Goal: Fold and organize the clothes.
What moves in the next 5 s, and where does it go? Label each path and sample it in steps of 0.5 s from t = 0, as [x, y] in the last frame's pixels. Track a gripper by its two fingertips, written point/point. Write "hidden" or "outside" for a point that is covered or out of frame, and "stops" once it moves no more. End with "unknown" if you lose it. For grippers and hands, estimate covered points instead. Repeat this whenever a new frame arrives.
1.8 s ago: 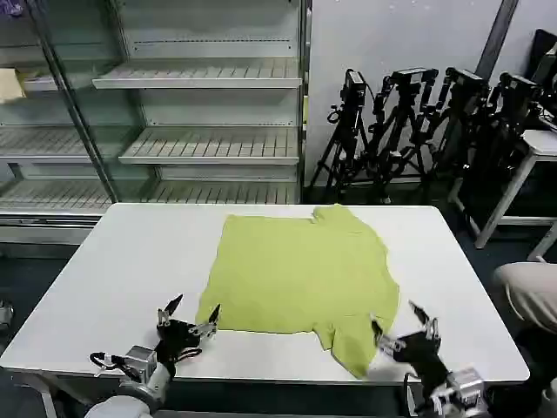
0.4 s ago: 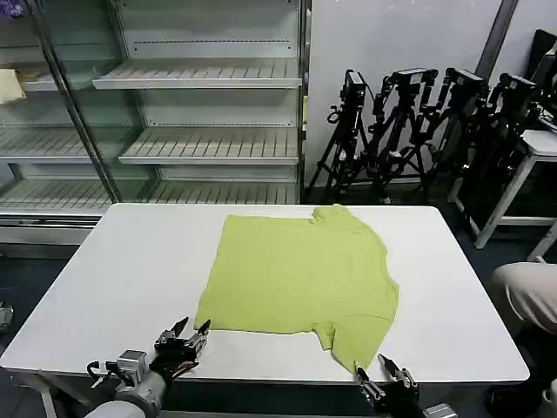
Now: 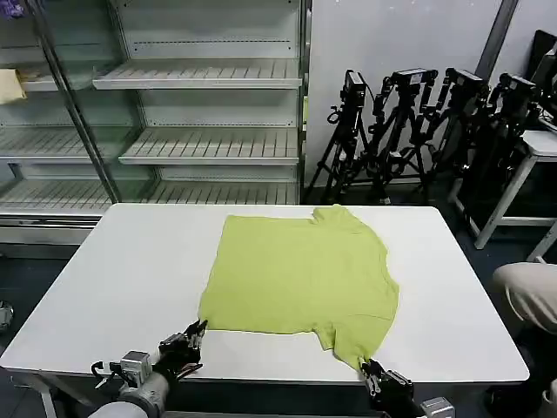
lime green T-shirt: [304, 280] [304, 279] [306, 268] [304, 260] [303, 254] [303, 254] [303, 255] [304, 255] [304, 255] [302, 263] [298, 279]
robot's left gripper: [204, 326]/[205, 326] [209, 309]/[210, 309] [215, 275]/[215, 275] [220, 263]/[220, 263] [221, 260]/[221, 260] [205, 259]/[230, 258] [204, 269]/[231, 271] [217, 277]/[217, 277] [219, 280]/[220, 280] [212, 290]/[213, 291] [196, 318]/[196, 318]
robot's right gripper: [360, 357]/[360, 357] [363, 323]/[363, 323] [371, 283]/[371, 283] [373, 264]/[373, 264] [369, 257]/[369, 257] [360, 260]/[387, 255] [373, 281]/[402, 276] [389, 289]/[389, 289] [389, 292]/[389, 292] [387, 307]/[387, 307] [388, 326]/[388, 326]

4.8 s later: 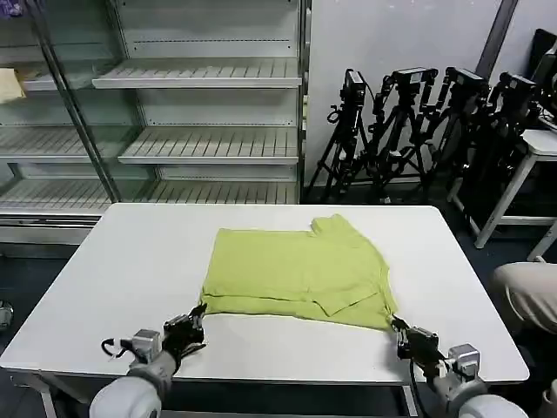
lime green T-shirt: [299, 273] [296, 287] [293, 301] [292, 304] [292, 304] [292, 304] [292, 304] [288, 301] [285, 301] [283, 301] [281, 302]
robot's left gripper: [204, 308]/[204, 308] [187, 328]/[188, 328] [166, 327]/[199, 332] [181, 280]/[212, 285] [204, 246]/[232, 250] [195, 245]/[220, 248] [194, 246]/[218, 249] [205, 251]/[205, 251] [204, 251]/[204, 251] [205, 248]/[205, 248] [198, 256]/[199, 256]
robot's right gripper: [387, 317]/[387, 317] [391, 340]/[391, 340] [380, 337]/[412, 327] [370, 271]/[401, 266] [344, 230]/[371, 228] [323, 226]/[348, 225] [320, 229]/[337, 228] [327, 230]/[327, 230] [326, 228]/[326, 228] [336, 232]/[336, 232] [346, 247]/[346, 247]

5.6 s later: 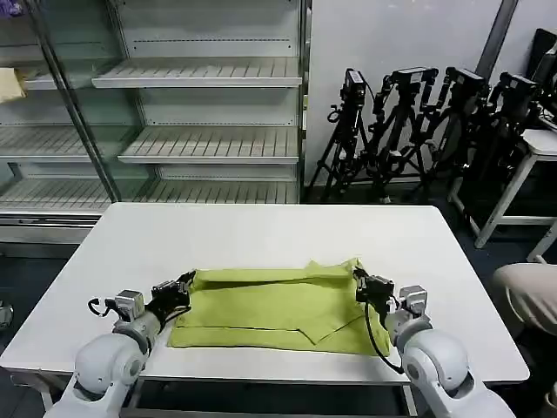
lime green T-shirt: [280, 309] [281, 311] [281, 311] [281, 311] [281, 311] [281, 311] [281, 311] [281, 311] [279, 310] [249, 307] [218, 303]
robot's left gripper: [194, 273]/[194, 274] [192, 285]/[192, 285] [188, 286]/[188, 286] [191, 286]/[191, 286] [168, 286]/[197, 289] [169, 300]/[198, 298] [190, 300]/[190, 300] [197, 303]/[198, 303] [193, 300]/[194, 300] [131, 293]/[132, 293] [106, 260]/[106, 260]
robot's right gripper: [351, 266]/[351, 266] [355, 275]/[355, 275] [358, 277]/[358, 277] [343, 283]/[372, 277] [348, 283]/[377, 276] [356, 284]/[387, 278] stops

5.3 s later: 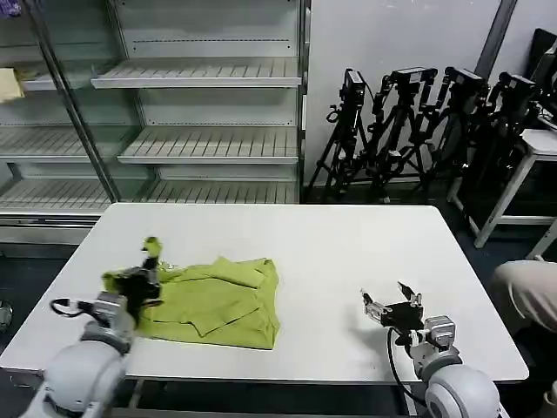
lime green T-shirt: [199, 301] [220, 302] [226, 302] [226, 304] [226, 304] [226, 304] [226, 304] [226, 304] [226, 304] [222, 304] [218, 303]
robot's left gripper: [155, 256]/[156, 256] [223, 269]/[223, 269] [247, 270]/[248, 270] [244, 260]/[275, 266] [194, 252]/[225, 253] [177, 279]/[206, 277] [175, 288]/[203, 284] [182, 295]/[208, 289] [199, 293]/[200, 293] [203, 294]/[204, 294] [195, 291]/[196, 291]
robot's right gripper: [362, 285]/[392, 278] [366, 284]/[396, 277] [366, 284]/[396, 278] [366, 283]/[397, 277] [368, 279]/[399, 274] [378, 281]/[411, 276] [383, 283]/[415, 278] [384, 284]/[417, 279] [380, 282]/[413, 277] stops

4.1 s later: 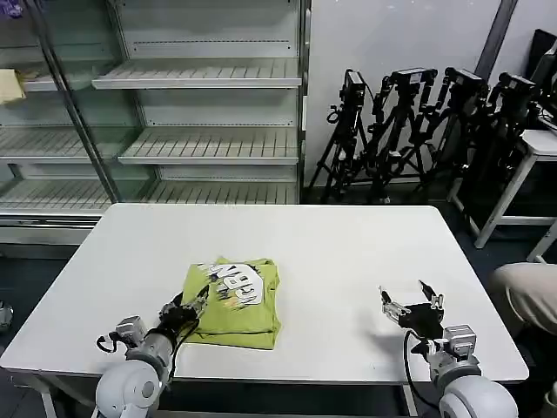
lime green T-shirt: [226, 304] [221, 303] [217, 303] [141, 295] [151, 296] [218, 304] [259, 307] [282, 307] [292, 307] stops
robot's left gripper: [199, 294]/[200, 294] [203, 295]/[203, 295] [190, 289]/[191, 289] [104, 275]/[105, 275] [129, 251]/[130, 251] [245, 281]/[245, 281] [310, 295]/[311, 295] [312, 281]/[343, 292] [313, 259]/[345, 269] [230, 235]/[261, 241] [189, 233]/[223, 241]
robot's right gripper: [380, 282]/[413, 276] [381, 283]/[413, 277] [380, 280]/[412, 274] [373, 278]/[405, 273] [379, 277]/[411, 272] [391, 266]/[424, 260] [396, 252]/[430, 245] [404, 238]/[440, 231] [406, 229]/[442, 222] [381, 240]/[415, 232] [378, 243]/[412, 235]

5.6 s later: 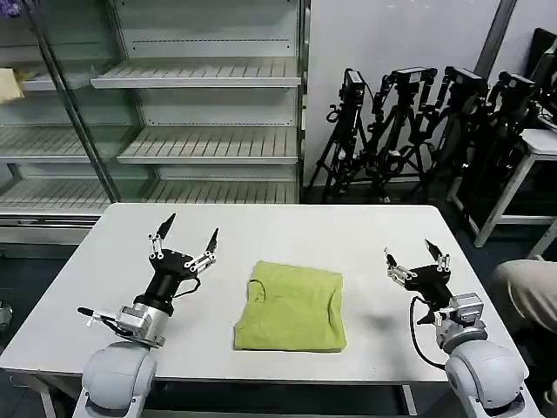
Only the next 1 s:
robot's left gripper: [179, 218]/[215, 230] [184, 221]/[219, 234] [189, 222]/[223, 235]
robot's right gripper: [386, 244]/[420, 236] [389, 243]/[423, 235] [395, 238]/[432, 229]

